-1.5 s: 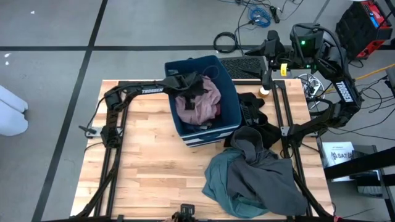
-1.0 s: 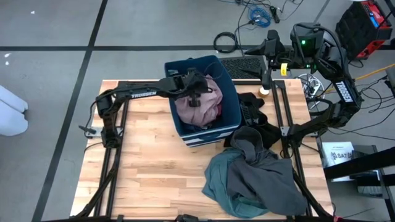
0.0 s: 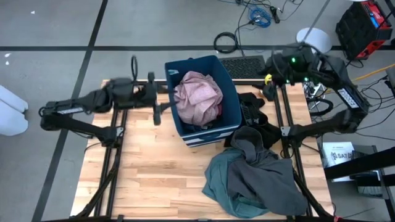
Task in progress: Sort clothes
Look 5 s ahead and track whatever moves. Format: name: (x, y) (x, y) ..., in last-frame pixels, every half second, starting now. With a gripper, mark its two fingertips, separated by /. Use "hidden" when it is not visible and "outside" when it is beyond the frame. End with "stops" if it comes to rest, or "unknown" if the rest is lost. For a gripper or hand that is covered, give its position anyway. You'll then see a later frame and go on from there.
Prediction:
dark gray garment: (266, 176) (266, 176) (266, 176) (266, 176) (265, 173) (251, 147) (243, 130) (242, 127) (240, 127) stops
robot's left gripper: (178, 92)/(180, 102) (181, 114)/(182, 124) (180, 114)/(182, 123) (180, 114)/(182, 123) (180, 115)/(182, 124) (183, 124)/(182, 135) (187, 120)/(188, 130) (197, 132)/(196, 143) (188, 136)/(185, 146) (193, 137)/(191, 148) (200, 133)/(199, 144)
robot's right gripper: (252, 86)/(257, 75) (254, 120)/(258, 112) (244, 154)/(247, 145) (243, 159)/(247, 152) (245, 148)/(245, 148) (246, 126)/(246, 126) (248, 115)/(248, 115) (241, 113)/(241, 112) stops

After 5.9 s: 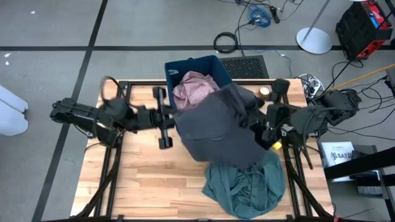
dark gray garment: (220, 128) (204, 114) (205, 100) (204, 97) (204, 96) (204, 96) (203, 95) (205, 98) (214, 104) (217, 112) (216, 118)
robot's left gripper: (190, 112)/(190, 113) (187, 55)/(187, 56) (187, 16)/(187, 16) (190, 19)/(190, 20) (189, 22)/(189, 22) (189, 23)/(189, 23) (188, 23)/(188, 23) (190, 27)/(190, 27) (202, 50)/(202, 50) (213, 78)/(213, 78) (214, 96)/(214, 97)
robot's right gripper: (247, 109)/(249, 98) (252, 88)/(259, 75) (243, 123)/(241, 108) (206, 132)/(208, 121) (212, 152)/(212, 141) (206, 152)/(205, 142) (203, 148)/(203, 135) (211, 133)/(211, 132) (226, 105)/(226, 104) (215, 97)/(216, 93) (212, 99)/(217, 84)

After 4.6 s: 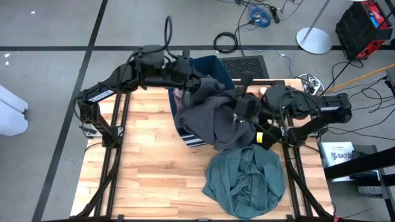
robot's left gripper: (213, 81)/(213, 81) (214, 103)/(214, 103) (214, 101)/(214, 104) (197, 82)/(198, 92) (202, 91)/(200, 103) (200, 88)/(198, 101) (207, 90)/(204, 102) (213, 90)/(210, 102) (215, 92)/(214, 103) (212, 86)/(212, 98) (212, 91)/(211, 98)
robot's right gripper: (214, 99)/(215, 92) (210, 105)/(213, 88) (210, 99)/(210, 97) (215, 91)/(215, 90) (216, 86)/(216, 85) (217, 89)/(217, 87) (217, 89)/(217, 88) (214, 89)/(214, 88) (212, 90)/(213, 89) (212, 89)/(213, 88) (211, 97)/(211, 94)

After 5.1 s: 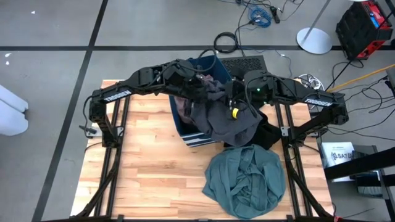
dark gray garment: (224, 113) (223, 105) (228, 78) (208, 45) (217, 80) (207, 90) (200, 87) (201, 93) stops
robot's left gripper: (212, 94)/(212, 96) (211, 82)/(212, 84) (203, 50)/(204, 52) (178, 21)/(180, 22) (204, 66)/(204, 67) (193, 70)/(194, 72) (185, 61)/(186, 62) (198, 86)/(198, 87) (196, 99)/(196, 100) (195, 89)/(195, 94) (192, 73)/(193, 79)
robot's right gripper: (211, 98)/(212, 93) (229, 103)/(229, 94) (258, 98)/(258, 90) (254, 103)/(254, 95) (257, 102)/(257, 94) (260, 102)/(260, 94) (260, 103)/(260, 95) (256, 107)/(255, 99) (250, 110)/(250, 103) (254, 109)/(253, 102) (254, 109)/(253, 102)

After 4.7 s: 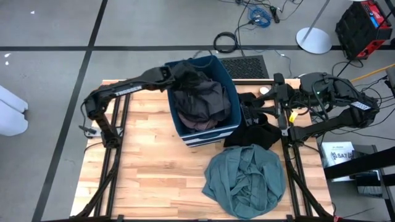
robot's left gripper: (194, 83)/(195, 89) (189, 70)/(190, 77) (184, 109)/(182, 116) (192, 148)/(190, 156) (190, 163)/(189, 170) (195, 166)/(194, 173) (197, 164)/(197, 171) (196, 165)/(195, 173) (197, 167)/(196, 175) (206, 164)/(205, 172) (197, 161)/(198, 169)
robot's right gripper: (254, 109)/(253, 102) (254, 109)/(253, 102) (254, 113)/(254, 107) (245, 156)/(245, 150) (249, 175)/(250, 169) (250, 178)/(251, 172) (250, 175)/(251, 169) (252, 171)/(253, 165) (246, 162)/(246, 162) (233, 170)/(233, 170) (235, 169)/(235, 169)

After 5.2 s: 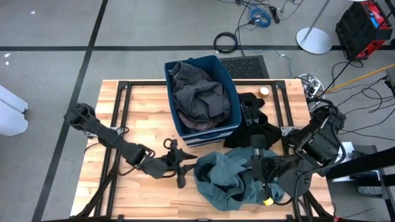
teal garment: (236, 179) (236, 179) (235, 179) (229, 175) (214, 139) (188, 151) (180, 162) (193, 173) (205, 184) (201, 183) (202, 183)
robot's left gripper: (198, 157)/(199, 164) (197, 162)/(199, 169) (201, 164)/(201, 169) (190, 164)/(190, 164) (152, 101)/(153, 101) (96, 73)/(96, 74) (46, 169)/(46, 171) (123, 149)/(123, 150) (174, 201)/(174, 201) (188, 175)/(188, 175) (173, 156)/(173, 156)
robot's right gripper: (235, 169)/(235, 169) (235, 169)/(235, 169) (237, 170)/(237, 170) (242, 155)/(242, 155) (239, 91)/(239, 91) (252, 61)/(252, 61) (266, 159)/(266, 159) (201, 123)/(201, 123) (225, 164)/(225, 164) (211, 178)/(211, 178) (217, 162)/(217, 162)

